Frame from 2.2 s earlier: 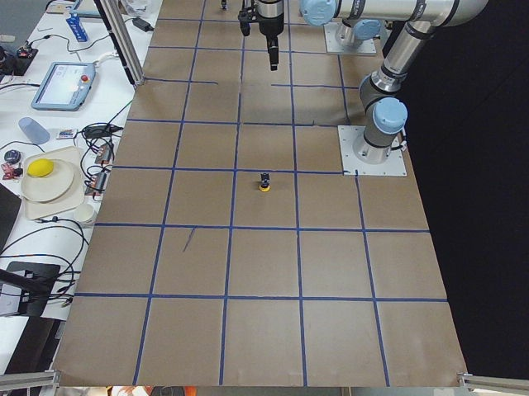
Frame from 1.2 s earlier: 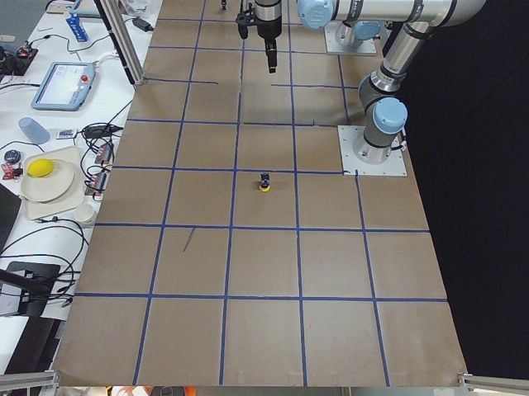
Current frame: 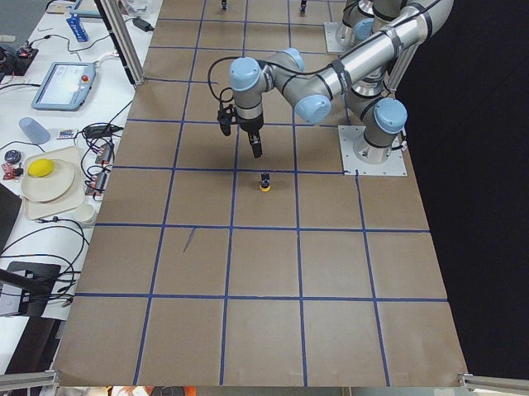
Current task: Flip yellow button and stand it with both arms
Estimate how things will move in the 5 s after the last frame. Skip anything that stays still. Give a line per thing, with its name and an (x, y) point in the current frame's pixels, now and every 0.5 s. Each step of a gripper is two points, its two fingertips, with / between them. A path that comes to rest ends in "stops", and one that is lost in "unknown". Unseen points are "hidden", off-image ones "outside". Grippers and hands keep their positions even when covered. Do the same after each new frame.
robot's left gripper: (259, 162)/(253, 142) (259, 181)/(255, 161) (263, 192)/(260, 172) (267, 192)/(264, 174) (269, 191)/(267, 178) (270, 185)/(269, 176) (261, 149)/(258, 140) (248, 79)/(242, 70) (242, 33)/(234, 24) (238, 11)/(230, 4) (240, 1)/outside

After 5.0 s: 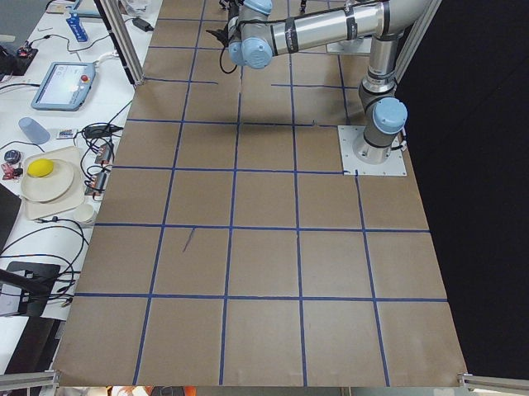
robot's left gripper: (241, 1)/outside outside outside outside outside outside outside outside outside outside outside

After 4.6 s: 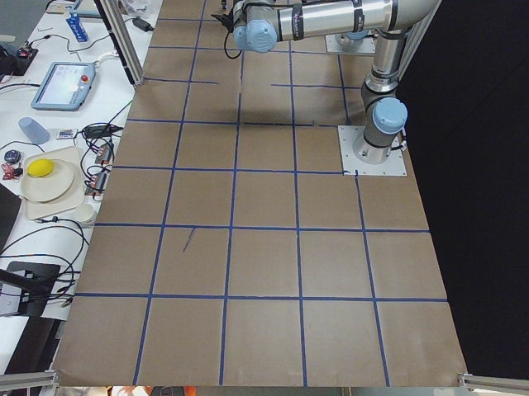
robot's left gripper: outside outside (258, 52)/(248, 33) (261, 75)/(256, 59) (261, 85)/(259, 69) (260, 78)/(257, 63) (260, 74)/(257, 59) (262, 75)/(258, 60) (264, 76)/(261, 61) (268, 77)/(264, 62) (271, 81)/(267, 66)
robot's right gripper: outside outside outside outside outside outside outside (260, 2)/outside (261, 4)/outside (264, 8)/(260, 1) (263, 1)/outside

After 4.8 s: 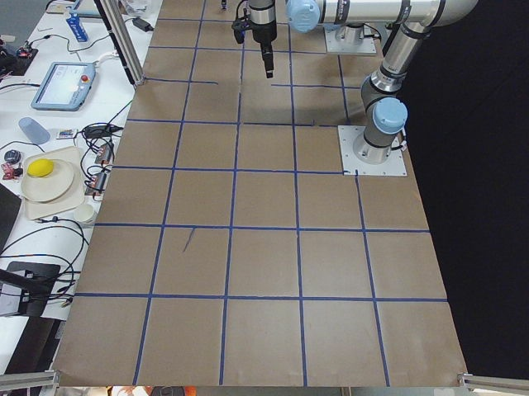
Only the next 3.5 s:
robot's right gripper: (264, 6)/outside outside outside outside outside outside stops

